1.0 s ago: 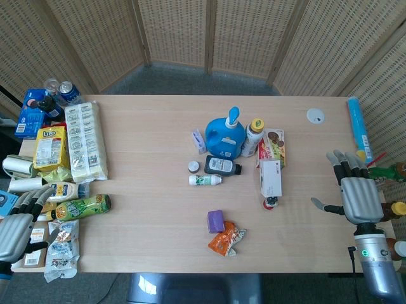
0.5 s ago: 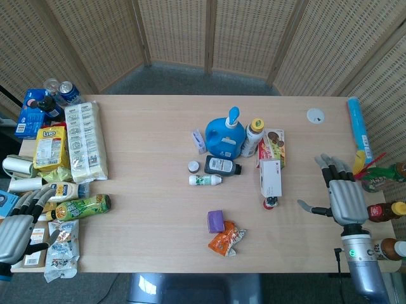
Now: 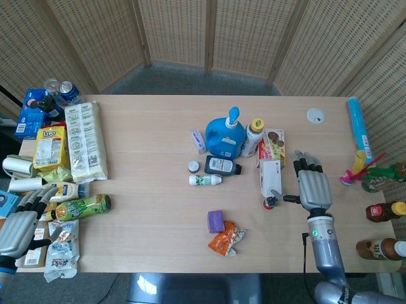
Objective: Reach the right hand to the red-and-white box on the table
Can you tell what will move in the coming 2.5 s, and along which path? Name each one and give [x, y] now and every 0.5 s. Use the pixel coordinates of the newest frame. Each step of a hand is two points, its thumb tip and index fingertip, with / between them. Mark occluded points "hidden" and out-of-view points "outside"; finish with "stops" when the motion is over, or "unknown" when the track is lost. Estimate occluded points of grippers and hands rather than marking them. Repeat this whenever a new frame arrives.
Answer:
white carton: [270, 178] [270, 178] [270, 178] [270, 178] [280, 180] [286, 170]
right robot hand: [271, 190]/[292, 155] [260, 185]/[277, 151] [258, 179]/[277, 149] [258, 178]/[277, 148] [266, 181]/[278, 146] [272, 169]/[283, 132]

